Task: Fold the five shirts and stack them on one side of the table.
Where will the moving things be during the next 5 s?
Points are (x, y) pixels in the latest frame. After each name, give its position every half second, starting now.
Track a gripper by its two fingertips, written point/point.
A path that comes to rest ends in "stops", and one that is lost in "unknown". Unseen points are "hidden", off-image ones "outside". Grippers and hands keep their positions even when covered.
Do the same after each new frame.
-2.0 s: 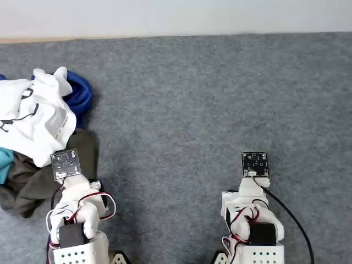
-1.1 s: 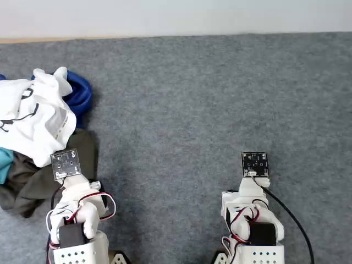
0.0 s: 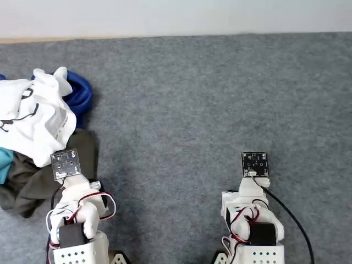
left gripper: (84, 186)/(90, 185) (84, 186)/(90, 185) (84, 186)/(90, 185) (84, 186)/(90, 185) (84, 186)/(90, 185) (84, 186)/(90, 185) (83, 174)/(89, 173) (79, 154)/(85, 153) (78, 149)/(84, 149) (79, 142)/(85, 142) (79, 150)/(85, 152)
right gripper: (240, 193)/(234, 193) (240, 193)/(234, 193) (240, 193)/(234, 193) (240, 193)/(234, 193) (240, 193)/(234, 193) (240, 193)/(234, 193) (240, 193)/(234, 193) (240, 193)/(234, 193) (240, 193)/(234, 193) (241, 192)/(235, 192) (248, 188)/(242, 188)

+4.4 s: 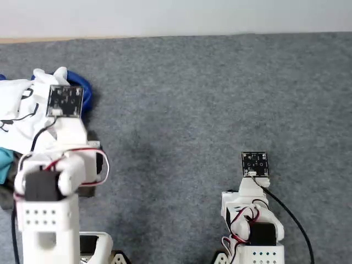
dark olive T-shirt: (47, 173) (47, 173) (47, 173) (47, 173) (47, 173) (47, 173) (47, 173) (47, 173) (47, 172) (49, 158) (77, 135)
left gripper: (78, 140)/(84, 140) (84, 148)/(90, 149) (59, 160)/(65, 162) (62, 168)/(72, 170) (63, 175)/(92, 181) (60, 178)/(93, 186) (62, 184)/(91, 192) (63, 186)/(79, 191) (63, 186)/(68, 187) (54, 145)/(60, 146) (79, 91)/(84, 93)
right gripper: (240, 193)/(234, 193) (244, 192)/(238, 192) (263, 172)/(257, 172) (263, 177)/(258, 178) stops

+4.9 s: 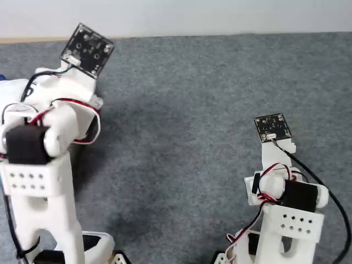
dark olive T-shirt: (63, 146) (132, 94) (174, 116) (163, 142) (159, 155) (156, 162) (153, 163) stops
left gripper: (71, 109)/(77, 111) (107, 21)/(113, 23) (175, 36)/(180, 40) (106, 95)/(111, 98) (85, 146)/(88, 150) (80, 178)/(83, 182) (82, 191)/(85, 195) (76, 187)/(79, 191) (77, 189)/(80, 193) (76, 187)/(79, 190) (75, 180)/(78, 184)
right gripper: (263, 179)/(258, 180) (263, 179)/(258, 180) (263, 179)/(258, 180) (263, 183)/(257, 184) (259, 180)/(253, 182) (242, 158)/(236, 160) (216, 128)/(209, 131) (202, 122)/(188, 126) (191, 127)/(176, 132) (187, 130)/(181, 132) (197, 123)/(193, 125)

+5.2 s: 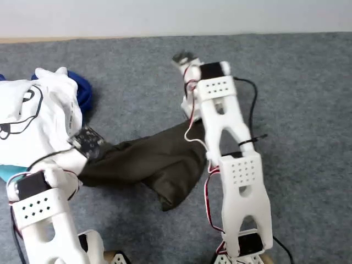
dark olive T-shirt: (152, 160) (158, 151) (168, 145) (153, 107) (162, 112) (174, 140) (165, 162) (174, 173) (178, 173) (180, 172) (181, 172)
left gripper: (74, 177)/(78, 181) (67, 160)/(71, 163) (91, 145)/(95, 149) (57, 87)/(62, 89) (73, 117)/(78, 120) (94, 161)/(98, 165) (94, 179)/(97, 183) (91, 177)/(98, 188) (92, 150)/(114, 154) (103, 141)/(123, 146) (114, 132)/(133, 137)
right gripper: (201, 120)/(197, 122) (231, 98)/(227, 100) (239, 91)/(234, 92) (254, 60)/(249, 62) (268, 50)/(263, 52) (267, 89)/(262, 91) (261, 127)/(256, 129) (263, 153)/(259, 157) (273, 161)/(268, 163) (278, 163)/(271, 166) (283, 165)/(274, 168)

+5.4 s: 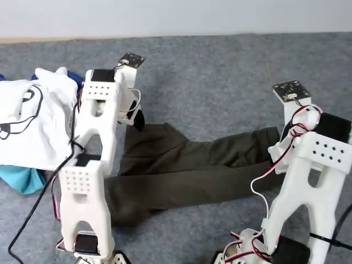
dark olive T-shirt: (183, 172) (183, 172) (183, 172) (183, 172) (183, 172) (183, 172) (183, 172) (183, 172) (183, 172) (183, 172) (183, 163)
left gripper: (123, 125)/(140, 130) (126, 129)/(142, 134) (129, 132)/(145, 137) (138, 131)/(143, 133) (138, 131)/(142, 133) (137, 131)/(141, 133) (137, 131)/(141, 133) (137, 131)/(141, 133) (137, 131)/(141, 133) (136, 131)/(140, 133) (129, 117)/(133, 118)
right gripper: (287, 167)/(277, 170) (287, 167)/(277, 170) (287, 167)/(277, 170) (291, 161)/(281, 163) (278, 148)/(263, 150) (275, 133)/(258, 134) (272, 128)/(256, 129) (272, 135)/(257, 136) (268, 135)/(261, 136) (255, 135)/(251, 135) (263, 107)/(259, 108)

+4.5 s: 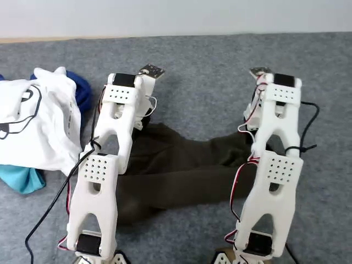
dark olive T-shirt: (183, 172) (183, 163) (179, 144) (175, 113) (183, 111) (173, 132) (163, 153) (157, 162) (162, 160) (172, 158) (173, 154)
left gripper: (136, 131)/(140, 133) (129, 117)/(133, 118) (118, 99)/(123, 101) (103, 46)/(108, 47) (76, 12)/(83, 11) (47, 36)/(51, 35) (18, 60)/(19, 60) (17, 68)/(20, 69) (68, 68)/(74, 71) (117, 79)/(122, 82) (124, 73)/(129, 76)
right gripper: (255, 135)/(251, 135) (263, 107)/(259, 108) (262, 106)/(258, 108) (277, 80)/(272, 82) (321, 62)/(315, 64) (332, 83)/(325, 84) (343, 104)/(336, 104) (325, 118)/(318, 119) (281, 118)/(275, 121) (265, 110)/(260, 112) (261, 90)/(256, 92)

